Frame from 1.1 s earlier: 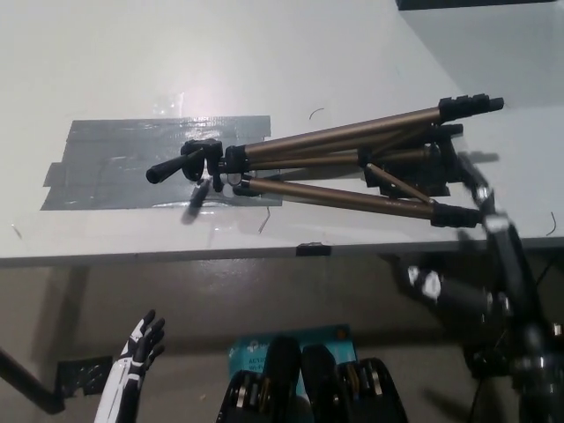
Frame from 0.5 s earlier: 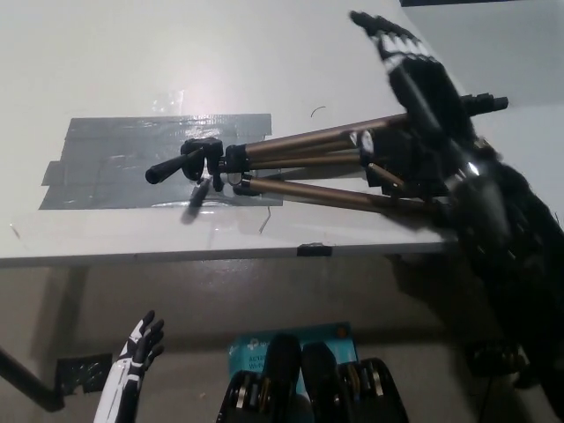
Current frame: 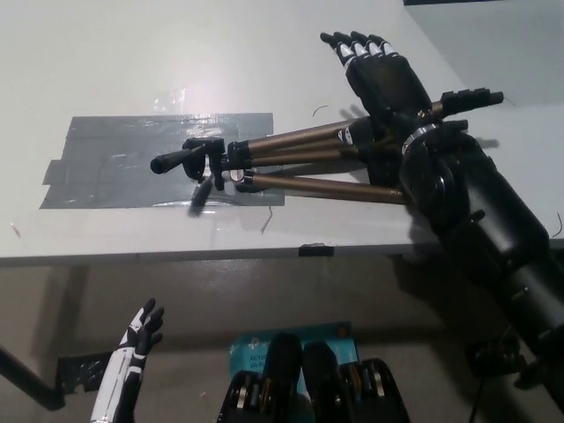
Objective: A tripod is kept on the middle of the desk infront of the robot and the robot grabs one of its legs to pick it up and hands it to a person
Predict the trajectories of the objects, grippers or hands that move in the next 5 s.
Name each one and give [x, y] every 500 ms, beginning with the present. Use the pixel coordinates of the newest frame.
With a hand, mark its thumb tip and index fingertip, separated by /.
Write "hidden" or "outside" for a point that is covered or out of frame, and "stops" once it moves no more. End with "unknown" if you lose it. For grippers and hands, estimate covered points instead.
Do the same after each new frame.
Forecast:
bronze and black tripod: [338, 156] [338, 156] [338, 156] [338, 156] [337, 152] [333, 138] [315, 88] [316, 55] [335, 96] [330, 65] [277, 29]
left robot hand: [160, 321]/[152, 300] [161, 315]/[154, 293] [160, 308]/[154, 287] [161, 308]/[154, 286] [166, 316]/[156, 283] [165, 315]/[155, 281] [179, 301]/[163, 286] [183, 303]/[165, 285] [191, 311]/[175, 291] [195, 314]/[179, 293] [199, 317]/[181, 294]
right robot hand: [336, 135]/[322, 36] [340, 152]/[317, 56] [339, 160]/[310, 66] [360, 163]/[339, 82] [357, 157]/[340, 82] [353, 150]/[339, 85] [330, 93]/[322, 19] [340, 63]/[352, 0] [356, 96]/[355, 16] [350, 82]/[352, 4] [337, 99]/[336, 0]
human hand: outside outside outside outside outside outside outside outside [323, 72]/[310, 92] [304, 40]/[314, 53] [259, 8]/[272, 15]

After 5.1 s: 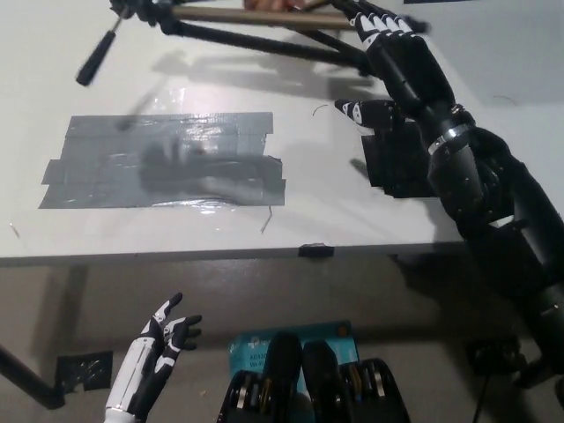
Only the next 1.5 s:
left robot hand: [200, 318]/[182, 294] [194, 317]/[181, 295] [183, 313]/[178, 292] [183, 313]/[177, 292]
right robot hand: [335, 104]/[332, 0] [346, 139]/[353, 21] [373, 273]/[384, 138] [383, 382]/[410, 266]

